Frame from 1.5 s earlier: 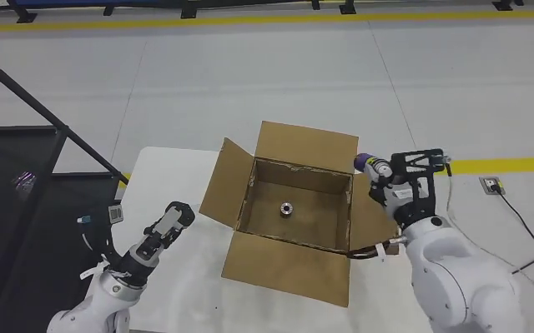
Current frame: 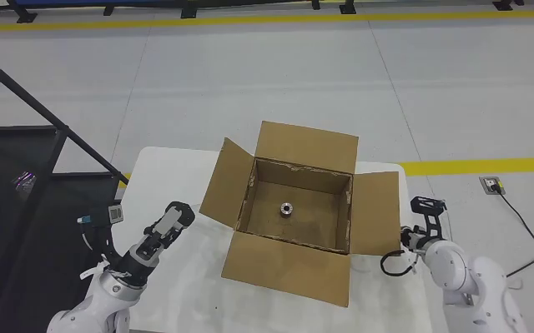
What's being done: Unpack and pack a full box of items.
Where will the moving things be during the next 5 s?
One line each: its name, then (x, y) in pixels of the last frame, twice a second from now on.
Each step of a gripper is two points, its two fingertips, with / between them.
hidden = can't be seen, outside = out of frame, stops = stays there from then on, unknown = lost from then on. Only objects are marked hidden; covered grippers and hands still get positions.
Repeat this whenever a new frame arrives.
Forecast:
small metal cylinder: (286, 210) (286, 210) (286, 210) (286, 210) hidden hidden (278, 203) (350, 198) (415, 228) (405, 262) (395, 271)
robot's right gripper: (394, 229)/(412, 232) (385, 225)/(423, 232) (399, 167)/(459, 174) (257, 215)/(301, 193) (261, 212)/(301, 198) (273, 208)/(294, 202) (275, 197)/(283, 195) (339, 189)/(350, 188) (427, 217)/(439, 221) (408, 257)/(416, 262) (397, 263)/(405, 268)

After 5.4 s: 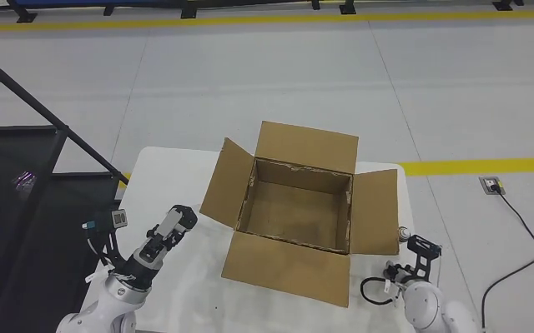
cardboard box: (295, 207) (295, 207) (294, 207) (286, 205) (277, 203) stops
small metal cylinder: (392, 272) (392, 272) (392, 272) (392, 272) (392, 272) (392, 272) (392, 272) (392, 272) (392, 272) (393, 270) (366, 255)
clear tape strip: (205, 207) (205, 207) (204, 207) (195, 206) (187, 206) stops
robot's left gripper: (188, 209)/(176, 213) (188, 209)/(176, 213) (186, 210)/(175, 213) (162, 216)/(148, 217) (160, 218)/(144, 221) (176, 216)/(163, 221) (177, 216)/(164, 221) (180, 212)/(165, 215) (178, 206)/(163, 206) (173, 205)/(158, 205) (167, 204)/(150, 205)
robot's right gripper: (387, 263)/(402, 271) (400, 228)/(447, 256) (373, 186)/(423, 197) (343, 184)/(389, 191) (327, 179)/(373, 184) (350, 187)/(403, 186) (349, 188)/(402, 185) (389, 238)/(444, 238) (373, 273)/(420, 271) (381, 272)/(403, 271) (407, 246)/(418, 245)

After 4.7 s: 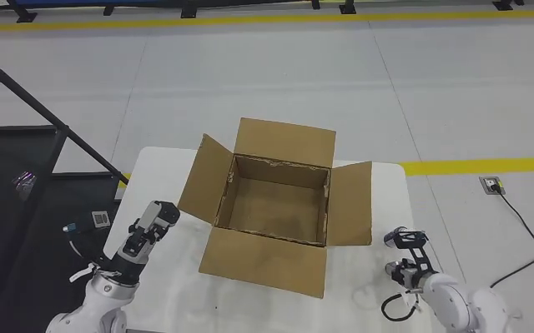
small metal cylinder: (394, 269) (342, 244) (289, 218) (258, 203) hidden hidden hidden hidden hidden (279, 200) (274, 197)
robot's left gripper: (170, 205)/(154, 205) (162, 206)/(143, 207) (135, 211)/(106, 215) (129, 211)/(101, 215) (121, 214)/(90, 218) (120, 217)/(88, 223) (119, 218)/(86, 224) (120, 215)/(88, 221) (131, 210)/(105, 213) (142, 209)/(119, 211) (164, 204)/(150, 205)
robot's right gripper: (389, 267)/(399, 267) (411, 212)/(424, 212) (293, 181)/(305, 176) (257, 201)/(266, 196) (256, 199)/(265, 196) (247, 205)/(266, 198) (234, 208)/(274, 195) (227, 196)/(270, 182) (230, 196)/(277, 182) (331, 190)/(390, 189) (392, 215)/(444, 228)

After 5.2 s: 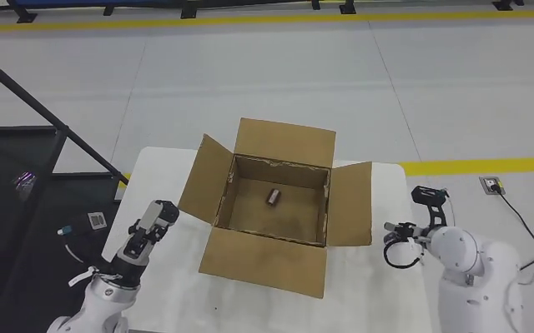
purple spray can: (397, 236) (397, 236) (406, 216) (337, 198) (296, 187) hidden hidden hidden (280, 210) stops
robot's left gripper: (169, 203)/(156, 204) (170, 204)/(159, 204) (168, 204)/(155, 205) (151, 205)/(136, 202) (136, 210)/(117, 207) (140, 211)/(120, 208) (130, 209)/(110, 200) (145, 205)/(147, 191) (180, 204)/(190, 191) (208, 212)/(225, 204) (223, 215)/(243, 206)
robot's right gripper: (383, 225)/(432, 235) (383, 231)/(412, 237) (403, 212)/(418, 215) (364, 166)/(382, 165) (278, 202)/(292, 195) (275, 211)/(289, 204) (267, 213)/(294, 200) (255, 203)/(306, 186) (274, 198)/(328, 186) (356, 170)/(384, 190) (323, 187)/(341, 196)

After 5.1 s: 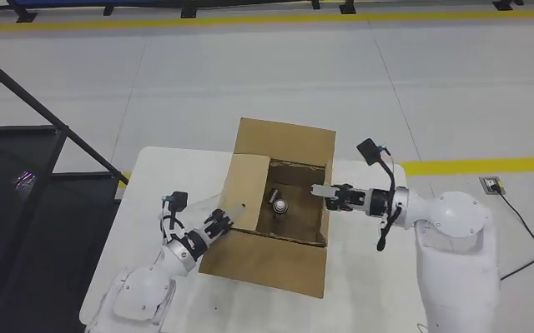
robot's left gripper: (224, 215)/(244, 205) (221, 213)/(240, 202) (189, 234)/(199, 221) (203, 283)/(211, 271) (217, 268)/(214, 261) (226, 243)/(223, 241) (233, 215)/(236, 208) (238, 207)/(243, 194) (240, 205)/(247, 191) (244, 203)/(253, 189) (242, 199)/(253, 183)
robot's right gripper: (311, 189)/(328, 197) (263, 194)/(291, 199) (258, 198)/(287, 202) (260, 196)/(288, 200) (267, 191)/(292, 194) (284, 188)/(307, 191) (310, 142)/(326, 162) (326, 115)/(342, 142) (330, 114)/(334, 141) (349, 118)/(336, 140) (333, 138)/(328, 158)

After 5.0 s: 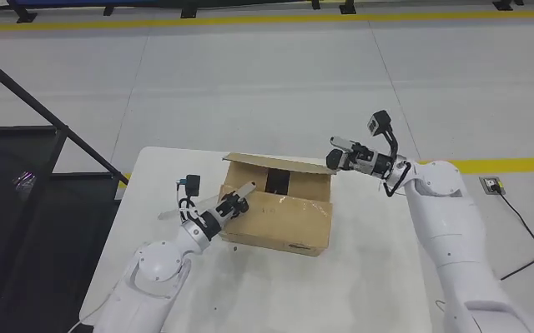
clear tape strip: (189, 206) (189, 206) (189, 206) (189, 206) (189, 206) (189, 206) (188, 205) (179, 199) (167, 192) (162, 184) (174, 171)
robot's left gripper: (242, 199)/(253, 183) (243, 197)/(258, 180) (244, 196)/(261, 181) (210, 187)/(218, 173) (190, 193)/(192, 179) (177, 217)/(167, 192) (192, 217)/(183, 190) (183, 194)/(171, 171) (173, 182)/(166, 162) (171, 177)/(165, 160) (185, 167)/(185, 151)
robot's right gripper: (333, 138)/(328, 158) (307, 166)/(315, 187) (305, 174)/(312, 198) (304, 174)/(311, 199) (305, 174)/(311, 198) (305, 174)/(311, 198) (305, 174)/(311, 198) (305, 174)/(311, 198) (307, 177)/(312, 200) (306, 181)/(310, 202) (312, 181)/(314, 201)

